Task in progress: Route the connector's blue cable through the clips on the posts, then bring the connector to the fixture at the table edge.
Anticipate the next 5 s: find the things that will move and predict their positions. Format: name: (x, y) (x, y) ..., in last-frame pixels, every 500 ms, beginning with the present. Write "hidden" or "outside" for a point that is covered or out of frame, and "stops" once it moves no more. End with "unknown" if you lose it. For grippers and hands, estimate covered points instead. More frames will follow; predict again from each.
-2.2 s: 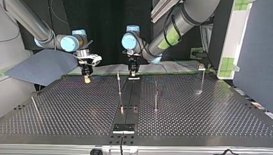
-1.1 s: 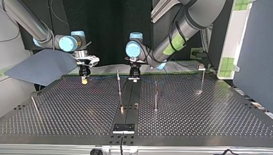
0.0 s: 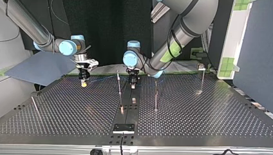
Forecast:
thin blue cable: (144, 80) (144, 80) (144, 81) (145, 82) (147, 83) (148, 82) (149, 82) stops
small dark connector: (86, 83) (87, 83) (88, 82) (89, 82) (90, 80) stops
robot's left gripper: (133, 88) (132, 88) (132, 87) (132, 84) (130, 82) (127, 73) (122, 68) (119, 66) (118, 65) (120, 64) (123, 64)
robot's right gripper: (86, 84) (87, 83) (88, 82) (90, 82) (91, 81) stops

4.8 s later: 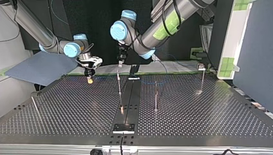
robot's left gripper: (121, 64) (124, 64) (122, 65) (123, 66) (124, 66) (125, 63) (126, 62) (128, 60) (126, 54) (129, 49) (132, 41)

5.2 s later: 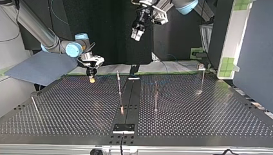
thin blue cable: (151, 83) (151, 84) (146, 83) (141, 82) (135, 79) (128, 76) (129, 79) (130, 81) stops
small dark connector: (94, 79) (91, 79) (78, 81) (66, 84) (52, 91) (35, 96) (30, 88) (34, 88) (37, 89) stops
robot's left gripper: (135, 39) (142, 30) (145, 27) stops
robot's right gripper: (94, 79) (90, 79) (77, 82) (66, 84) (52, 92) (33, 97) (29, 88) (34, 86) (36, 88) (31, 89) (36, 86)

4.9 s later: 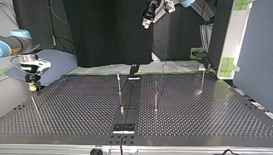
robot's right gripper: (35, 87) (38, 89) (36, 91) stops

